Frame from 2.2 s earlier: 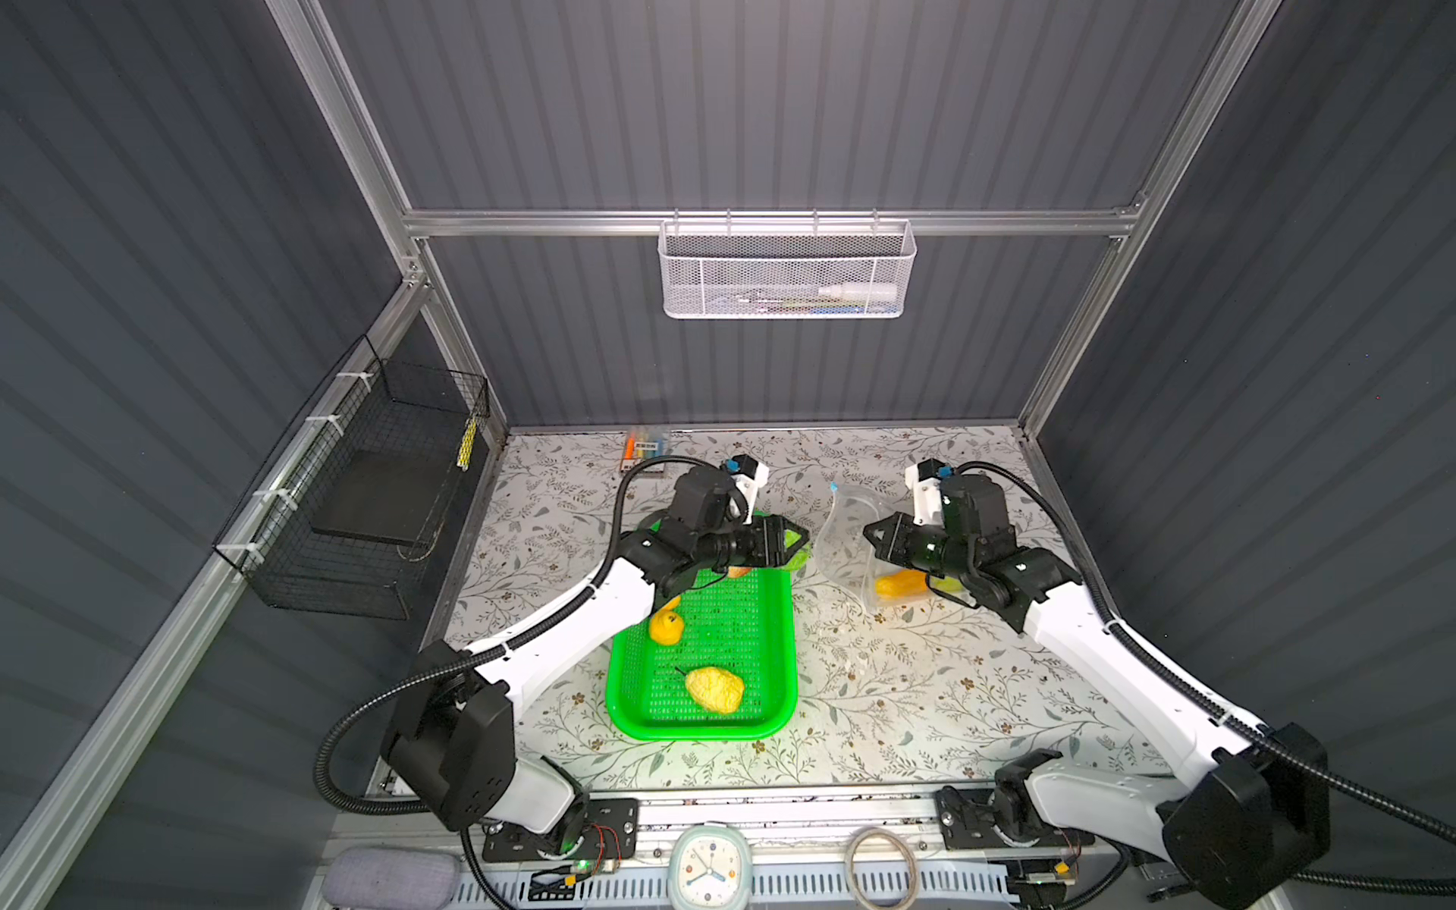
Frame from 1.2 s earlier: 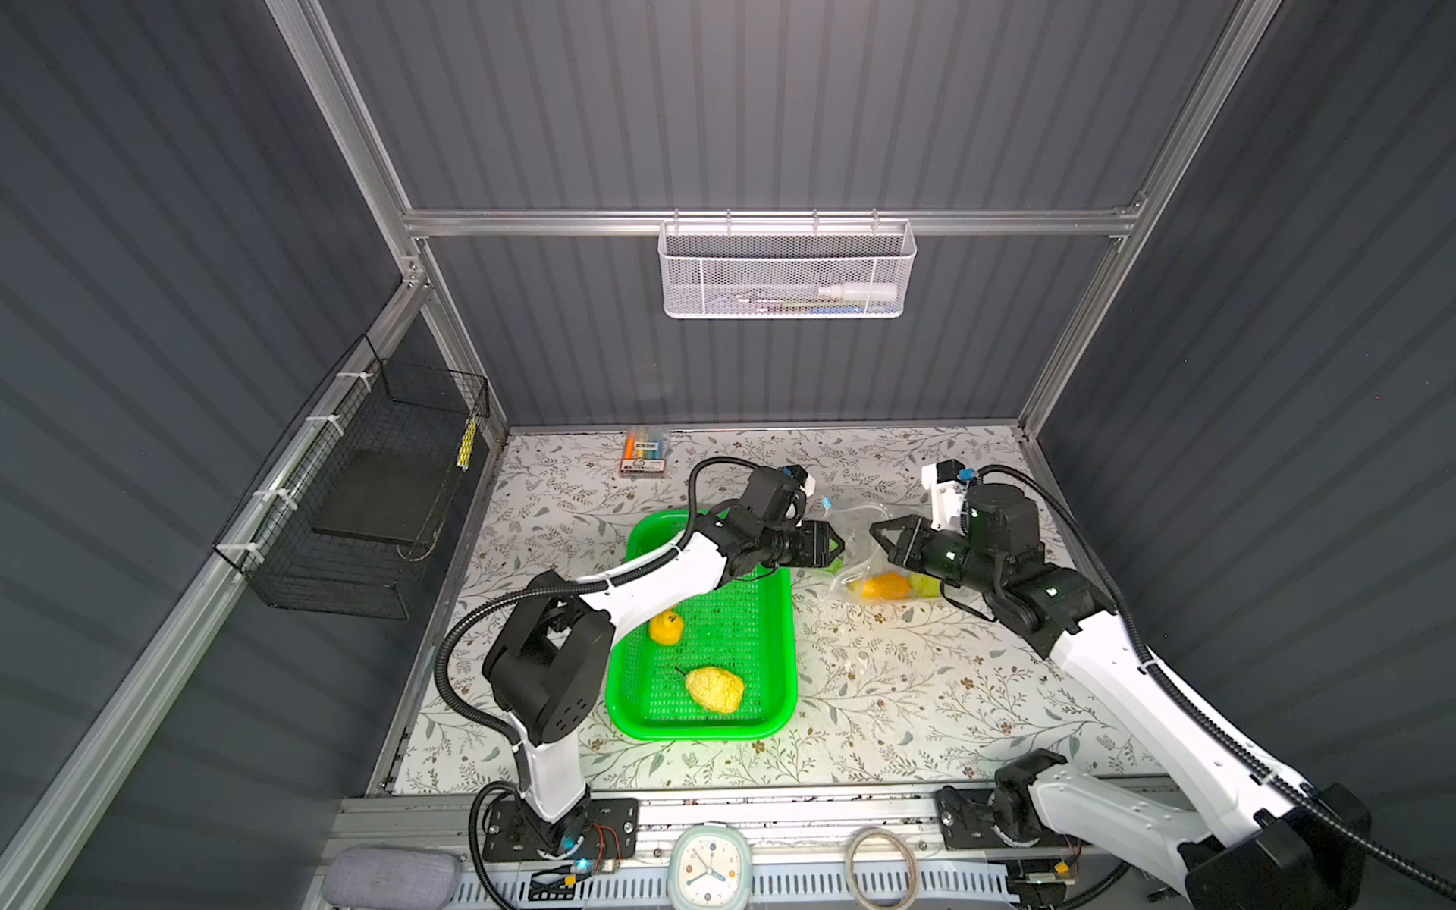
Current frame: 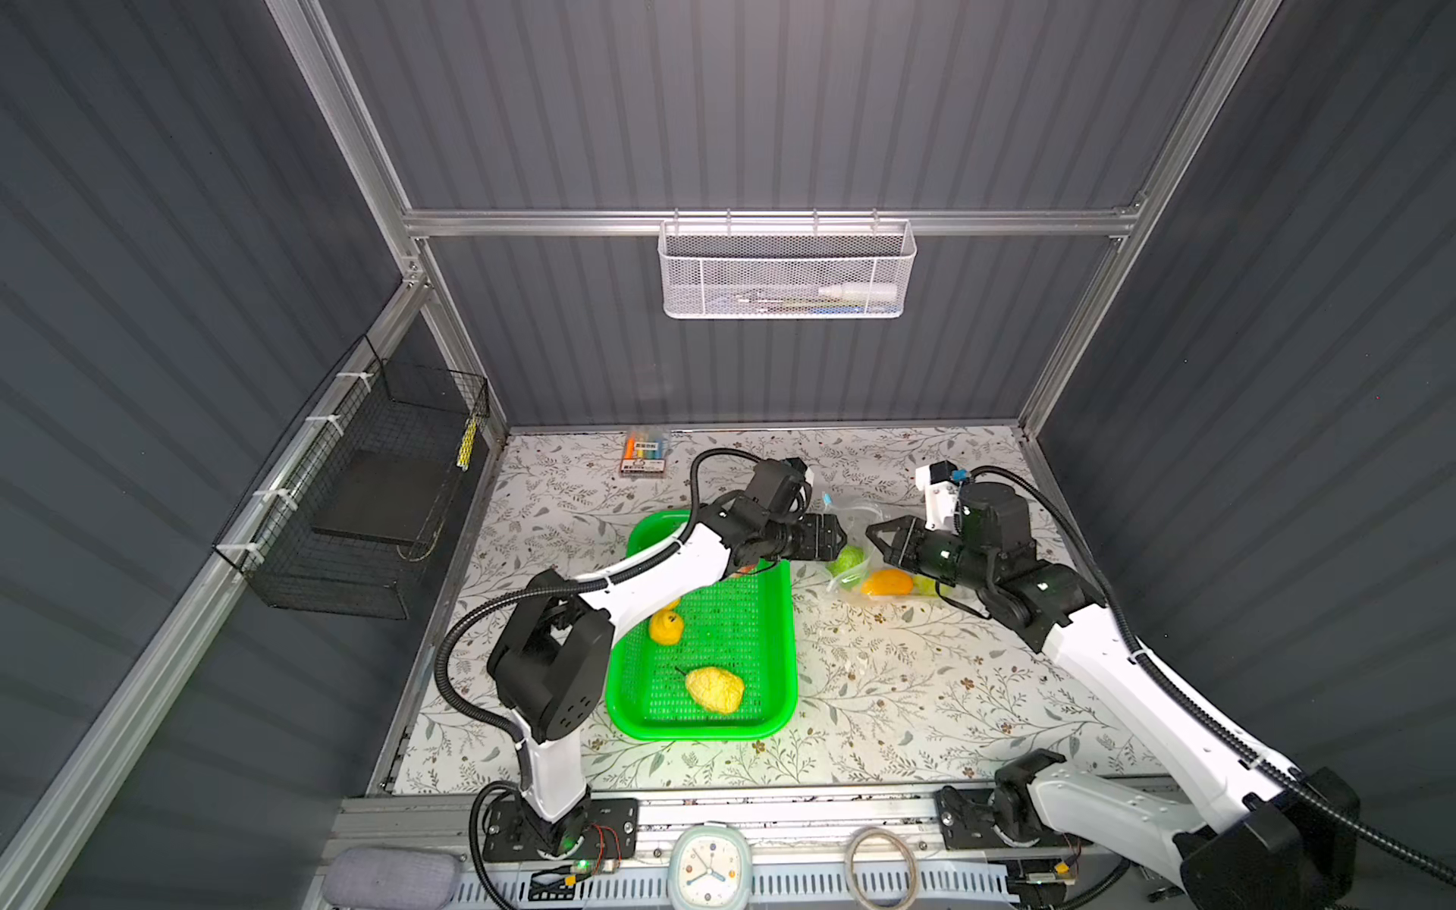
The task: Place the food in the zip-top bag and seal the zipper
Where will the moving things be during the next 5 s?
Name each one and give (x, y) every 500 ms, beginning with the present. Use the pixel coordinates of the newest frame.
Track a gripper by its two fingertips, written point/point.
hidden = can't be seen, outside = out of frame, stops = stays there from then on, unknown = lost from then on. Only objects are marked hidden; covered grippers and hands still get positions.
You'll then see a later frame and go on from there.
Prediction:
yellow pear: (714, 687) (714, 687) (714, 687) (714, 687) (716, 690) (720, 695) (724, 698) (727, 693) (730, 673) (826, 544) (832, 538)
robot's left gripper: (800, 537)/(843, 538) (772, 518)/(822, 519) (696, 570)/(752, 567) (675, 643)/(733, 634) (683, 683)/(739, 671) (700, 677)/(755, 667) (700, 693)/(757, 693) (711, 693)/(747, 695) (725, 650)/(762, 650) (792, 563)/(827, 572) (833, 531)/(866, 547)

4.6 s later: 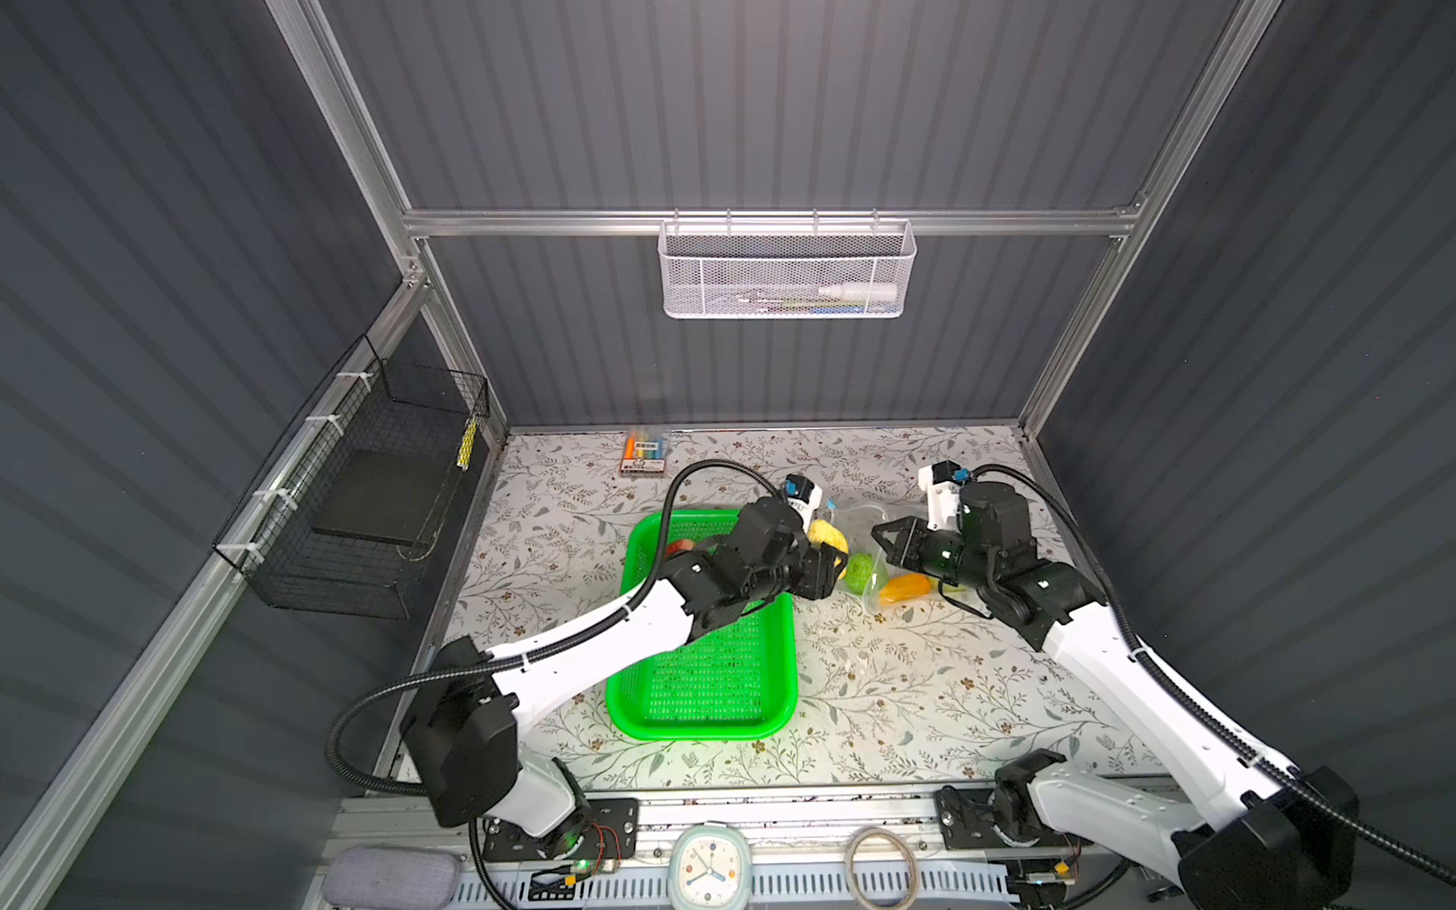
green apple: (860, 573) (855, 575) (854, 571) (867, 566) (890, 568) (900, 567) (911, 563) (917, 572) stops
yellow pear: (826, 544) (835, 536) (840, 532) (846, 562) (861, 562) (874, 562) (879, 555) (884, 561) (885, 573) (879, 583) (875, 585)
oblong orange mango: (905, 587) (895, 590) (887, 591) (890, 591) (903, 593) (907, 596) (901, 594) (890, 601) (878, 609) stops
yellow-green round fruit: (949, 580) (935, 585) (928, 588) (931, 588) (946, 585) (949, 585) (945, 583) (937, 604) (929, 625) stops
robot's left gripper: (811, 550)/(845, 560) (831, 533)/(864, 549) (817, 528)/(852, 542) (808, 524)/(858, 542) (764, 523)/(818, 534) (797, 560)/(825, 564) (825, 549)/(826, 549) (844, 517)/(845, 517) (819, 533)/(821, 534) (701, 523)/(762, 524) (646, 577)/(705, 579)
robot's right gripper: (873, 528)/(874, 528) (871, 529)/(871, 529) (867, 529)/(868, 529) (871, 527)/(871, 527) (874, 525)/(874, 525) (876, 525)/(876, 525) (889, 531)/(889, 531) (951, 505)/(951, 505) (904, 519)/(904, 519) (886, 522)/(887, 522) (885, 526)/(885, 526)

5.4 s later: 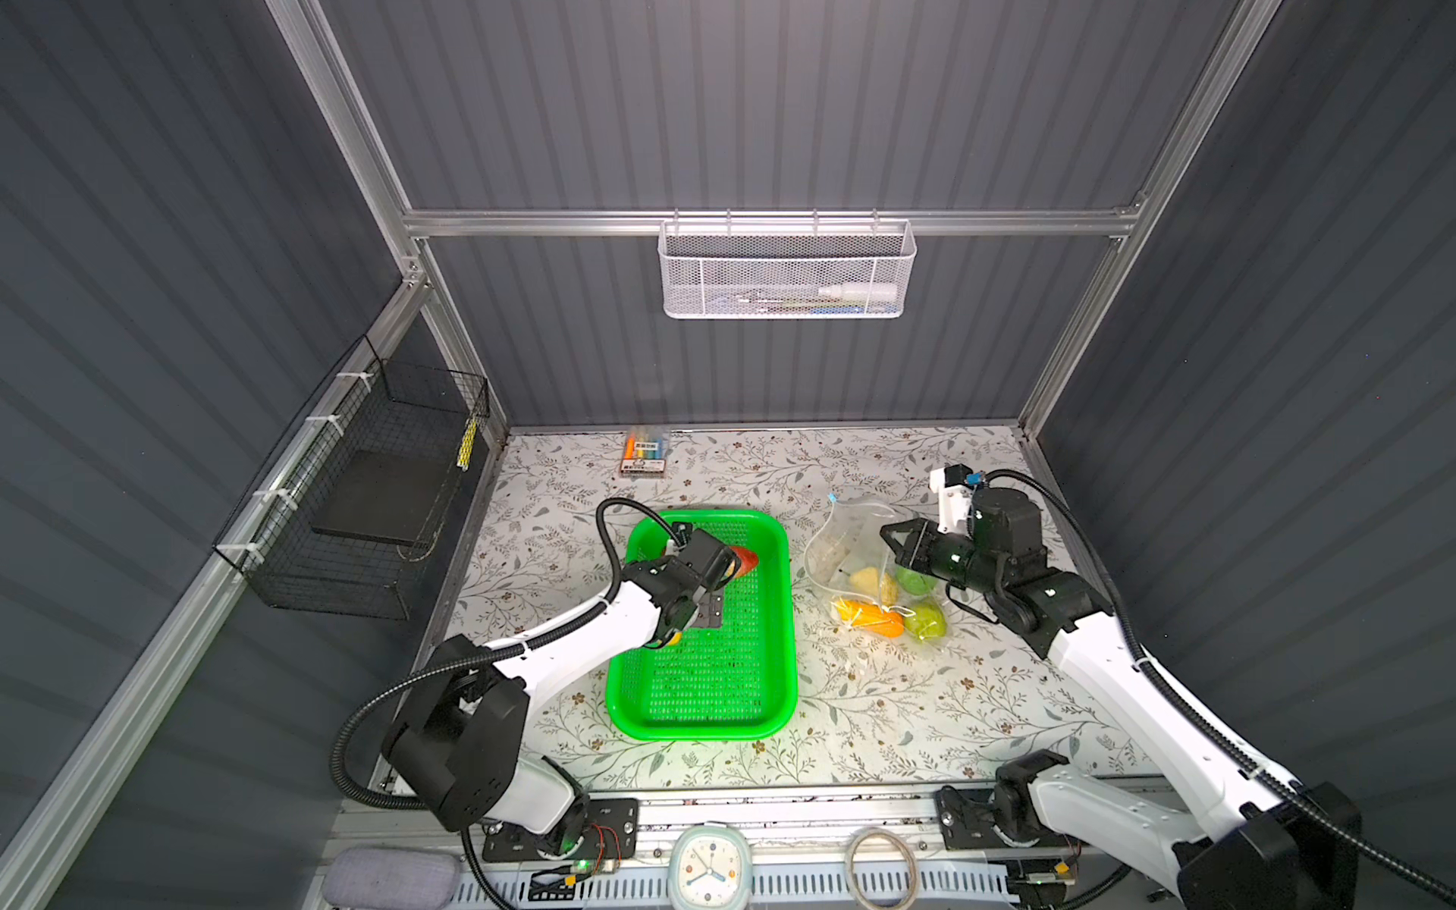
small round orange: (667, 628) (669, 632) (671, 638) (671, 639) hidden hidden (807, 548) (850, 539) (849, 567) (843, 580) (840, 580)
robot's left gripper: (646, 597)/(703, 602) (660, 610)/(711, 613) (664, 620)/(715, 622) (661, 632)/(710, 633) (673, 633)/(705, 633) (716, 578)/(747, 578) (804, 530)/(834, 536) (843, 530)/(871, 538) (840, 526)/(874, 535) (818, 530)/(865, 542) (810, 514)/(867, 527)

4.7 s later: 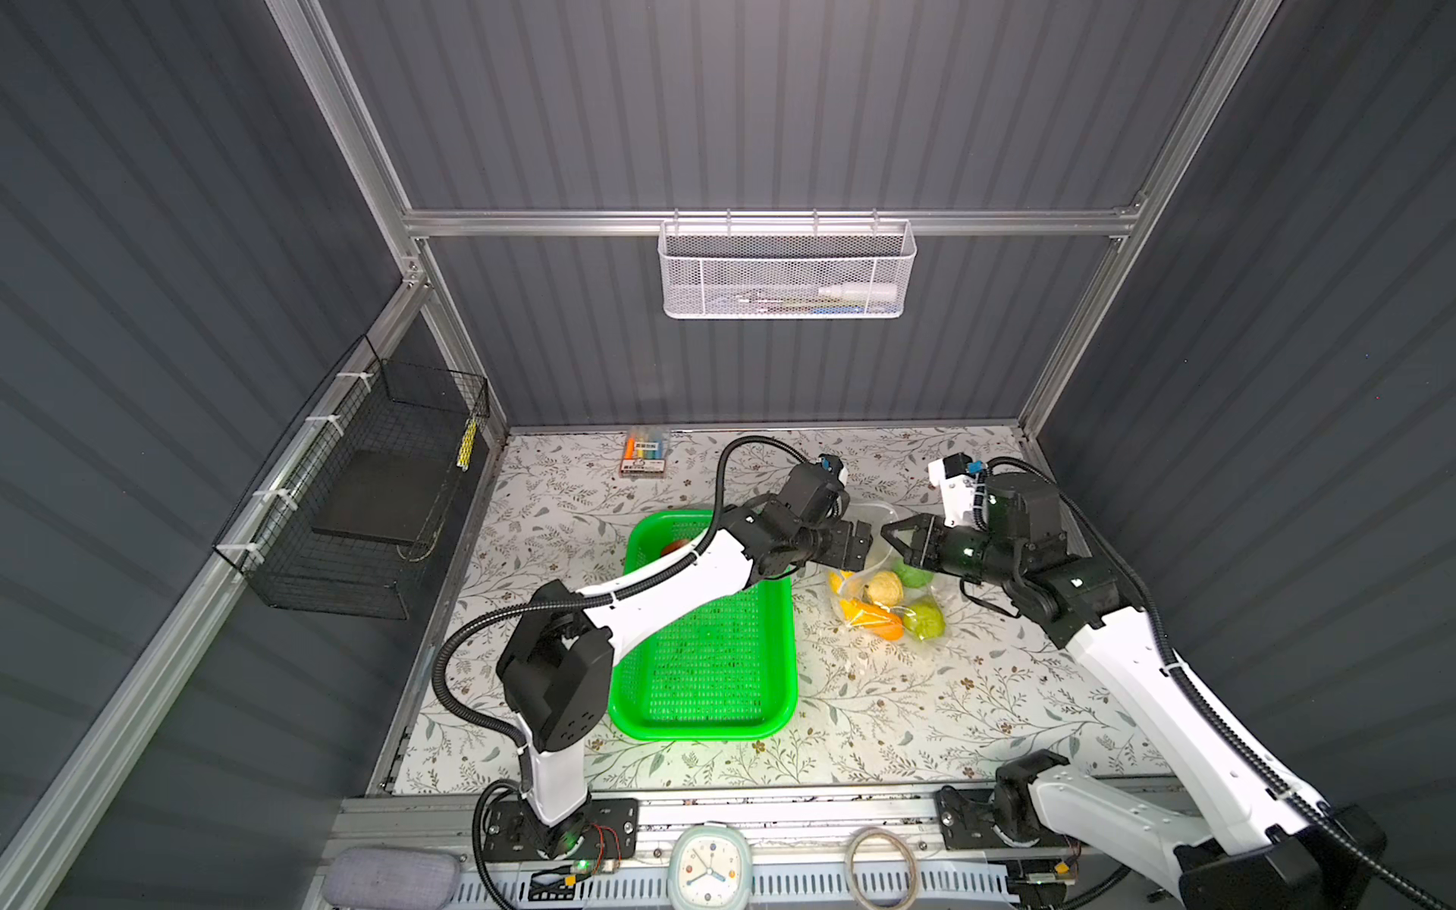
yellow-orange lemon: hidden hidden (664, 601) (664, 601) (664, 601) hidden hidden hidden hidden hidden (824, 526)
robot's left gripper: (816, 528)/(869, 541) (803, 505)/(861, 518) (712, 517)/(772, 520) (669, 558)/(726, 564) (648, 579)/(703, 586) (661, 594)/(712, 597) (672, 596)/(711, 598) (679, 597)/(708, 598) (693, 560)/(723, 560) (753, 510)/(781, 510) (825, 515)/(851, 519)

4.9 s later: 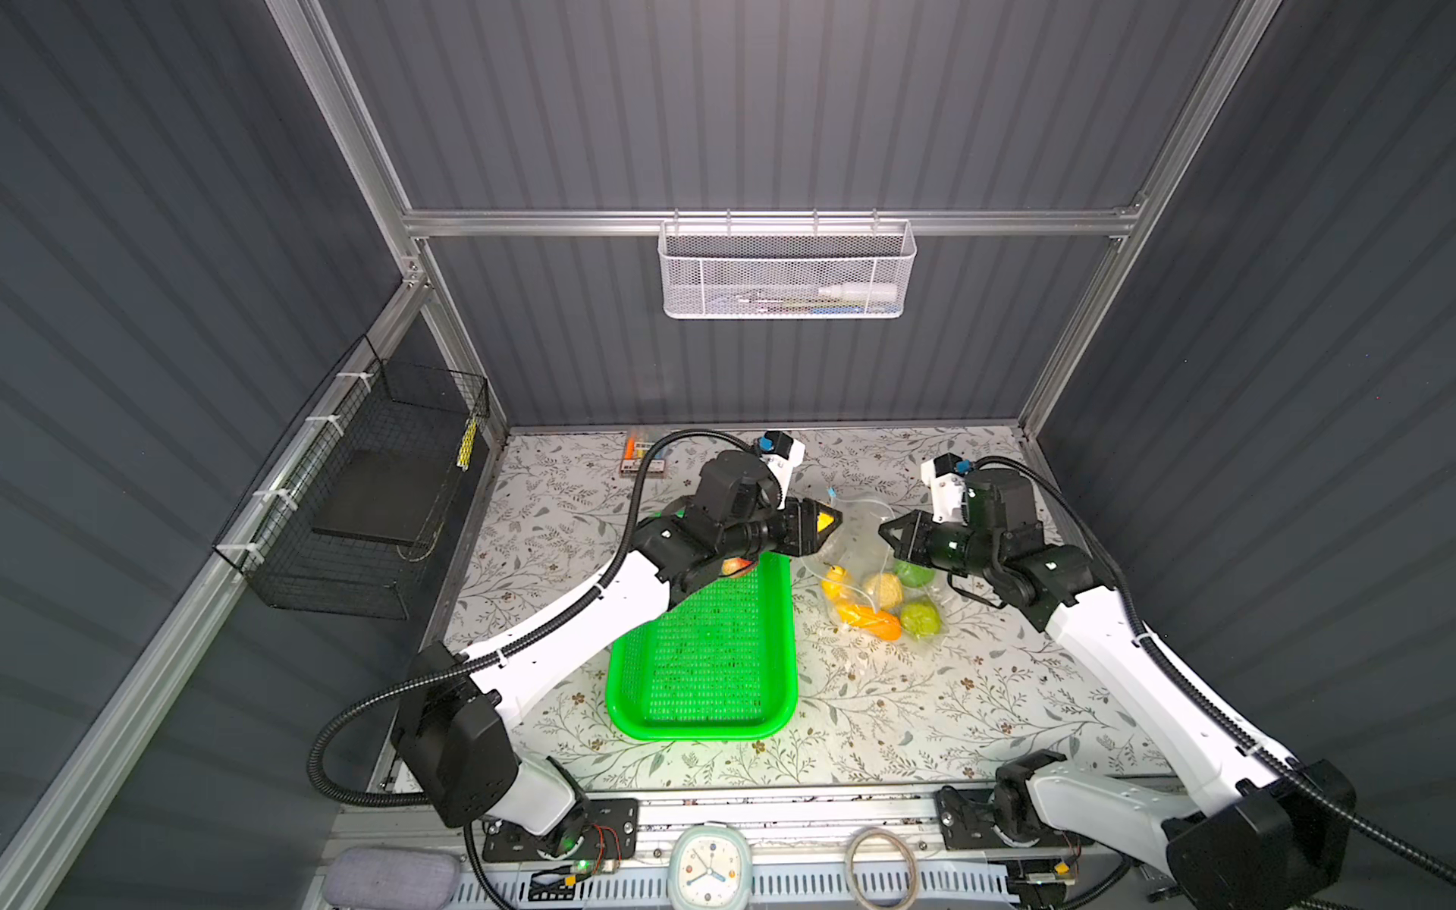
green apple: (915, 571) (915, 571) (912, 571) (914, 571) (915, 571) (907, 565) (896, 559) (884, 557) (875, 555) stops
yellow pear: (885, 589) (885, 589) (883, 589) (887, 591) (889, 591) (877, 581) (864, 572) (861, 577) stops
small round orange: (835, 582) (837, 581) (841, 578) (849, 578) (855, 578) (867, 580) (877, 582) (871, 581) (866, 580) stops
yellow-orange lemon: (819, 523) (838, 535) (849, 541) (866, 551) (880, 560) (876, 551) (869, 542) (858, 548) (849, 551) stops
robot's left gripper: (811, 513)/(838, 516) (835, 530)/(860, 533) (836, 538)/(863, 539) (827, 528)/(871, 529) (773, 519)/(817, 522) (809, 538)/(811, 539) (832, 501)/(833, 501) (824, 521)/(825, 521) (751, 500)/(800, 498) (703, 513)/(739, 521) (717, 532)/(743, 545)
robot's right gripper: (881, 526)/(881, 526) (876, 520)/(876, 520) (867, 528)/(867, 528) (869, 527)/(870, 527) (875, 521)/(875, 521) (878, 524)/(878, 524) (929, 482)/(929, 482) (916, 498)/(916, 498) (899, 513)/(900, 513) stops

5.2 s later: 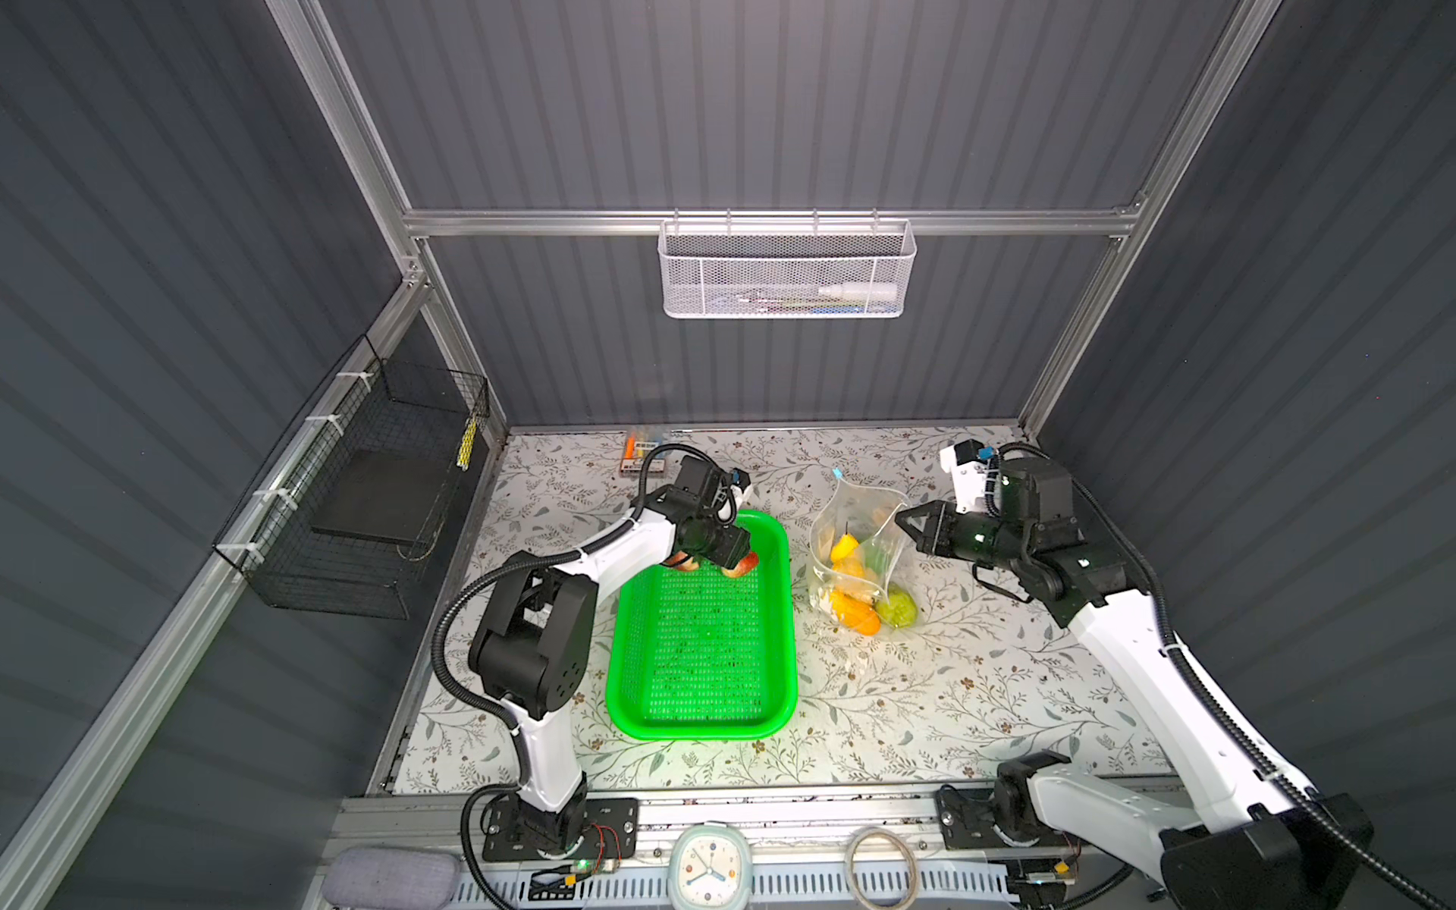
red peach: (737, 562) (740, 562) (744, 562) (744, 562) (746, 548) (762, 498) (806, 481) (840, 510) (840, 521) hidden (826, 566)
robot's left gripper: (719, 536)/(746, 550) (727, 545)/(753, 558) (727, 555)/(755, 568) (731, 560)/(755, 572) (731, 547)/(756, 559) (743, 502)/(773, 511) (789, 484)/(818, 489) (829, 524)/(860, 531) (818, 531)/(850, 538) (808, 506)/(859, 516) (734, 495)/(795, 501)

